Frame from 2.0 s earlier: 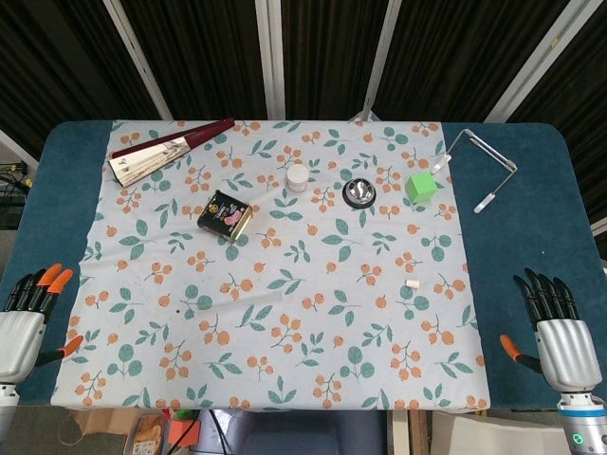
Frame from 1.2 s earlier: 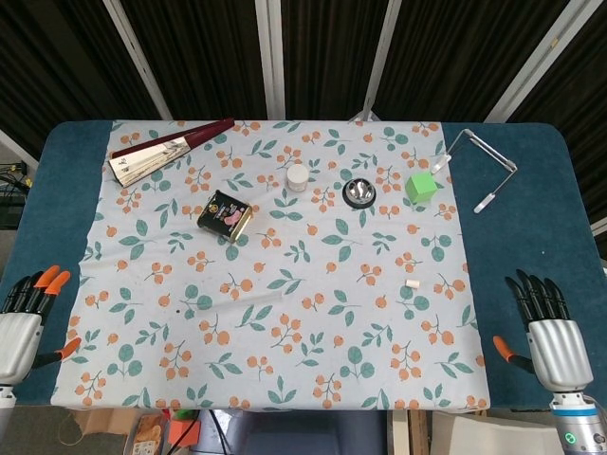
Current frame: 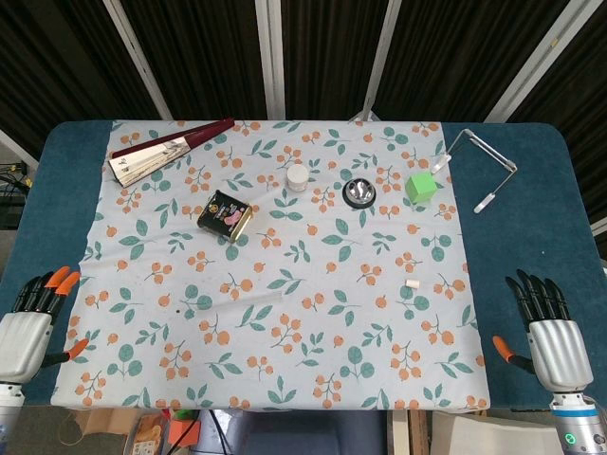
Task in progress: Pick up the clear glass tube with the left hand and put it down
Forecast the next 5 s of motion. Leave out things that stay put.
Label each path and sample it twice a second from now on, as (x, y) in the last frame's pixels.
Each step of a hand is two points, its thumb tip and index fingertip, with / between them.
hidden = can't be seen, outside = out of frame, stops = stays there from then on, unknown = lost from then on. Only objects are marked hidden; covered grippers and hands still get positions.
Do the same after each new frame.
clear glass tube: (240, 303) (240, 303) (240, 303) (240, 303) (240, 303) (241, 300) (240, 286) (234, 268) (232, 253) (237, 242) (246, 244)
left robot hand: (88, 340)/(79, 273) (134, 315)/(136, 276) (194, 313)/(197, 282) (211, 315)/(214, 289) (223, 311)/(225, 293) (221, 310)/(222, 298) (222, 297)/(223, 286) (217, 277)/(217, 266) (212, 259)/(212, 248) (218, 249)/(219, 236) (227, 250)/(228, 239)
right robot hand: (494, 337)/(506, 277) (495, 336)/(508, 276) (498, 337)/(512, 276) (499, 336)/(514, 276) (501, 336)/(516, 275) (500, 336)/(516, 275) (499, 336)/(515, 275) (488, 334)/(500, 274) (465, 326)/(470, 271) (440, 306)/(442, 266) (416, 303)/(417, 272)

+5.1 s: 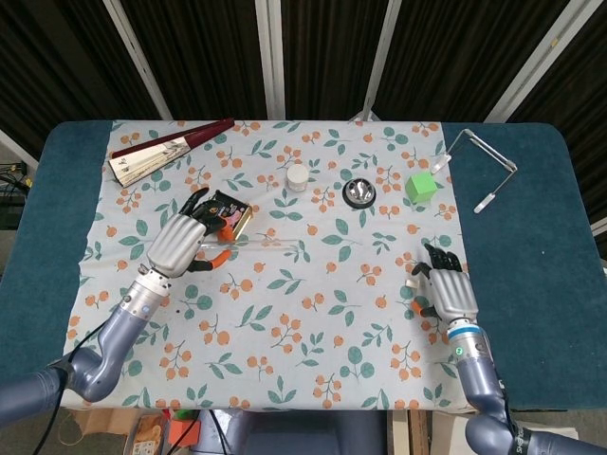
clear glass tube: (248, 245) (249, 243) (249, 242) (250, 242) (251, 241) (251, 241) (259, 241) (272, 238) (281, 230) (287, 223) (289, 216)
small white stopper: (412, 283) (412, 283) (412, 283) (413, 282) (413, 282) (412, 278) (409, 258) (403, 230) (395, 209) (385, 199) (371, 191)
left robot hand: (230, 251)/(230, 240) (230, 247)/(231, 237) (230, 247)/(232, 236) (231, 247)/(233, 237) (232, 246)/(233, 237) (232, 246)/(233, 237) (242, 248)/(242, 237) (256, 248)/(255, 236) (267, 239)/(264, 227) (272, 232)/(270, 220) (274, 228)/(271, 216)
right robot hand: (412, 303)/(413, 274) (418, 292)/(420, 272) (416, 289)/(419, 275) (415, 288)/(417, 276) (413, 287)/(415, 277) (411, 284)/(413, 273) (409, 264)/(410, 253) (404, 235)/(405, 224) (396, 215)/(397, 203) (385, 204)/(383, 191) (376, 198)/(370, 184)

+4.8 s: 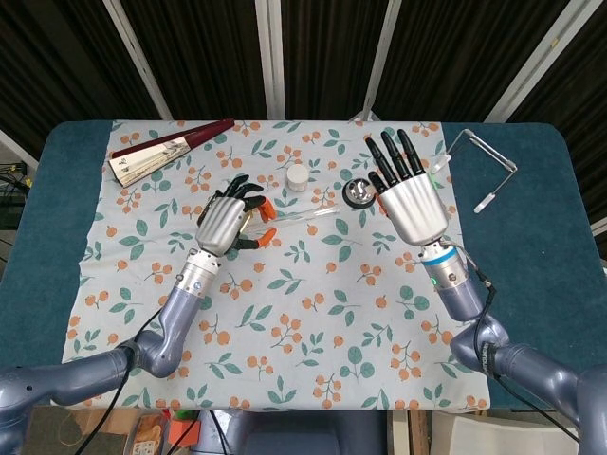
clear glass tube: (291, 219) (286, 210) (291, 216) (295, 216) (300, 216) (303, 219) (304, 219) stops
small white stopper: (374, 190) (367, 194) (360, 188) (361, 189) (359, 190) (354, 193) (352, 197) stops
left robot hand: (275, 229)/(273, 218) (271, 225)/(267, 213) (276, 229)/(273, 218) (280, 230)/(277, 219) (284, 232)/(281, 220) (287, 233)/(284, 221) (288, 234)/(285, 223) (288, 234)/(285, 223) (288, 234)/(285, 223) (291, 234)/(288, 223) (294, 235)/(291, 224)
right robot hand: (377, 196)/(373, 183) (373, 200)/(366, 186) (365, 194)/(358, 180) (366, 196)/(360, 181) (365, 197)/(358, 182) (359, 200)/(353, 184) (358, 203)/(350, 187) stops

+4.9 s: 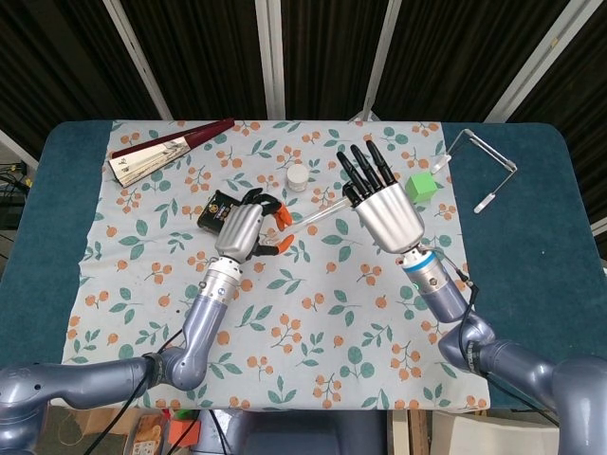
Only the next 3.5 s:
clear glass tube: (308, 220) (310, 221) (309, 222) (299, 229) (289, 251) (282, 270) (276, 278) (274, 267)
small white stopper: (349, 200) (352, 199) (355, 200) (347, 212) (337, 239) (330, 265) (322, 282) (321, 268)
left robot hand: (293, 235)/(290, 224) (298, 235)/(295, 224) (298, 235)/(295, 224) (286, 241)/(284, 230) (274, 260)/(274, 248) (267, 277)/(268, 266) (258, 280)/(260, 270) (241, 275)/(249, 240)
right robot hand: (355, 206)/(346, 190) (357, 206)/(347, 190) (362, 207)/(344, 170) (394, 205)/(370, 157) (407, 200)/(386, 151) (414, 194)/(396, 147) (416, 200)/(401, 153) (428, 218)/(417, 169)

